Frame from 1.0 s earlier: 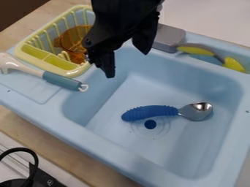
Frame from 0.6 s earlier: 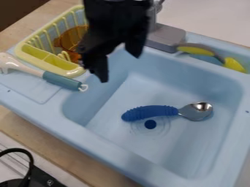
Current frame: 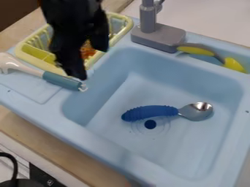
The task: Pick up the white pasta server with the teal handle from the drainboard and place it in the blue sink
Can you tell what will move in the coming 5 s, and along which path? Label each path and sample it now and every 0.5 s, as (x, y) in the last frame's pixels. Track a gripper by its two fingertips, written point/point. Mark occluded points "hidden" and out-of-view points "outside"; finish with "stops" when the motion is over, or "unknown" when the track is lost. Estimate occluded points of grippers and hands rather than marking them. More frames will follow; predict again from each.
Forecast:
white pasta server with teal handle: (40, 73) (40, 73) (40, 73) (40, 73) (40, 73) (40, 72) (47, 69) (60, 64) (87, 65) (130, 78) (162, 90)
black robot gripper: (83, 79)/(105, 51) (72, 89)/(97, 62) (73, 109)/(99, 82) (77, 111)/(102, 85) (79, 112)/(103, 85) (85, 106)/(101, 87) (93, 102)/(102, 92) (103, 108)/(114, 98) (129, 116)/(141, 107) (174, 128)/(186, 118) (212, 133)/(223, 121)

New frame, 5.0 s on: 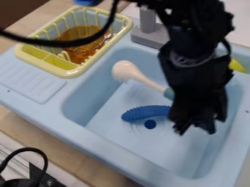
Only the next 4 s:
white pasta server with teal handle: (162, 90) (163, 85) (162, 85) (159, 92) (159, 98) (159, 101) stops
yellow and grey spoon: (212, 55) (212, 55) (212, 55) (212, 55) (212, 55) (212, 55) (210, 54) (204, 51) (201, 49)
black robot gripper: (212, 133)/(223, 121) (218, 115)/(225, 103) (221, 104)/(226, 92) (219, 105)/(223, 91) (219, 110)/(223, 94) (213, 109)/(218, 90) (196, 104)/(204, 81) (169, 97)/(182, 71) (152, 94)/(169, 65)

